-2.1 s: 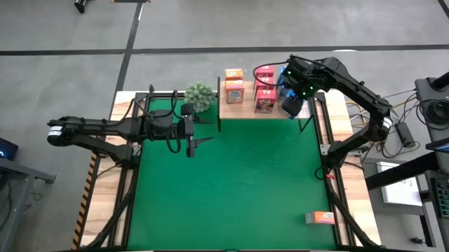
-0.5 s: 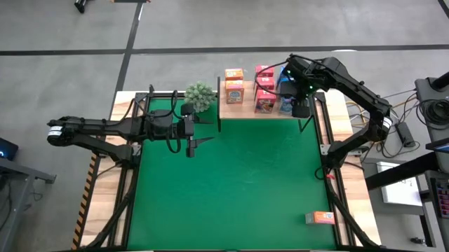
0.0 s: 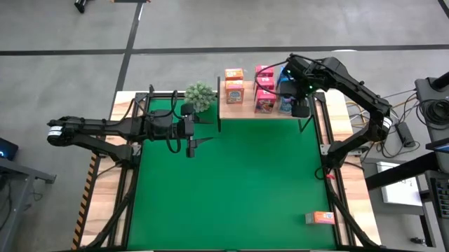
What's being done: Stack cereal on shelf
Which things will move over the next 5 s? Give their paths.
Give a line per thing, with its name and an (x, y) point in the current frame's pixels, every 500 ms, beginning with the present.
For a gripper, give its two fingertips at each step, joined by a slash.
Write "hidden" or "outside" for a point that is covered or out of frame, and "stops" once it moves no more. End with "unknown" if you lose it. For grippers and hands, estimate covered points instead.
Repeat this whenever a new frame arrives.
robot's left gripper: (213, 124)/(214, 136) (213, 124)/(214, 136) (213, 124)/(214, 136) (213, 124)/(214, 136) (213, 124)/(214, 136) (213, 124)/(214, 136) (213, 124)/(214, 137) (215, 133)/(215, 146) (215, 140)/(214, 153) stops
robot's right gripper: (290, 103)/(290, 95) (289, 104)/(289, 93) (283, 103)/(284, 92) (280, 99)/(280, 98) (281, 97)/(281, 97) (281, 98)/(281, 97) (280, 98)/(280, 98) (267, 138)/(267, 138) (291, 199)/(291, 199) (319, 217)/(319, 216) (321, 222)/(323, 210)

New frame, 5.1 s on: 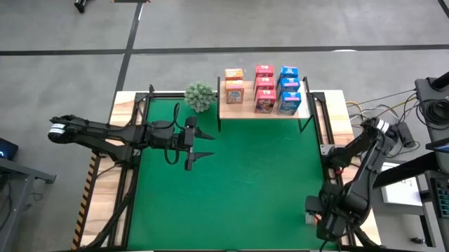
orange cereal box: (320, 218) (314, 216) (308, 215) (295, 207) (257, 172) (238, 150) (237, 149) (236, 148) (236, 148) (237, 147) (237, 127)
robot's left gripper: (215, 140)/(215, 153) (215, 140)/(215, 153) (215, 140)/(215, 153) (215, 140)/(215, 153) (216, 141)/(215, 154) (226, 149)/(225, 161) (236, 139)/(235, 154) (237, 142)/(236, 156) (237, 146)/(236, 154) (238, 145)/(237, 151) (231, 119)/(231, 126)
robot's right gripper: (322, 224)/(323, 210) (319, 226)/(318, 210) (320, 226)/(320, 216) (298, 216)/(300, 207) (262, 175)/(264, 167) (242, 154)/(242, 146) (242, 152)/(243, 145) (242, 152)/(243, 145) (241, 156)/(242, 148) (241, 154)/(242, 144) (253, 151)/(253, 140)

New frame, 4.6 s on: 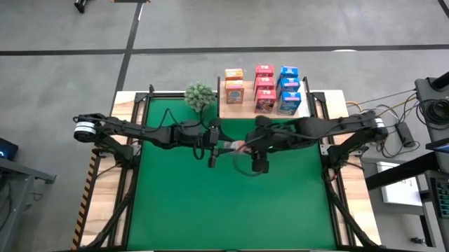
orange cereal box: (238, 146) (237, 122) (237, 106) (238, 105) (236, 105) (231, 106) (230, 106) (230, 106) (231, 106) stops
robot's left gripper: (237, 143)/(236, 149) (229, 112)/(230, 119) (230, 104)/(231, 110) (231, 101)/(233, 107) (230, 100)/(233, 108) (230, 100)/(233, 109) (224, 99)/(227, 108) (218, 100)/(220, 110) (220, 107)/(221, 108) (224, 104)/(224, 104) (224, 105)/(224, 105)
robot's right gripper: (244, 152)/(245, 142) (253, 154)/(253, 144) (250, 163)/(249, 152) stops

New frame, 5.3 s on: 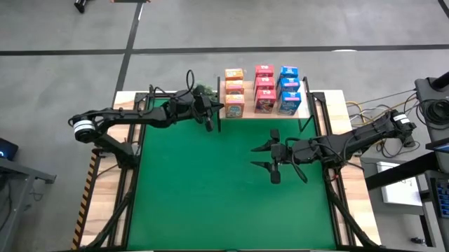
robot's left gripper: (225, 106)/(225, 106) (226, 105)/(226, 105) (223, 108)/(223, 108) (211, 141)/(211, 141) (187, 146)/(187, 146) (175, 145)/(175, 145) (167, 145)/(167, 145) (171, 148)/(171, 148) stops
robot's right gripper: (251, 161)/(251, 151) (251, 161)/(251, 151) (247, 154)/(248, 147) (243, 160)/(243, 159) (254, 151)/(254, 151) (271, 147)/(271, 146) (280, 147)/(280, 147) (285, 152)/(285, 152) (289, 149)/(289, 149) (287, 140)/(287, 140) (284, 141)/(284, 140)

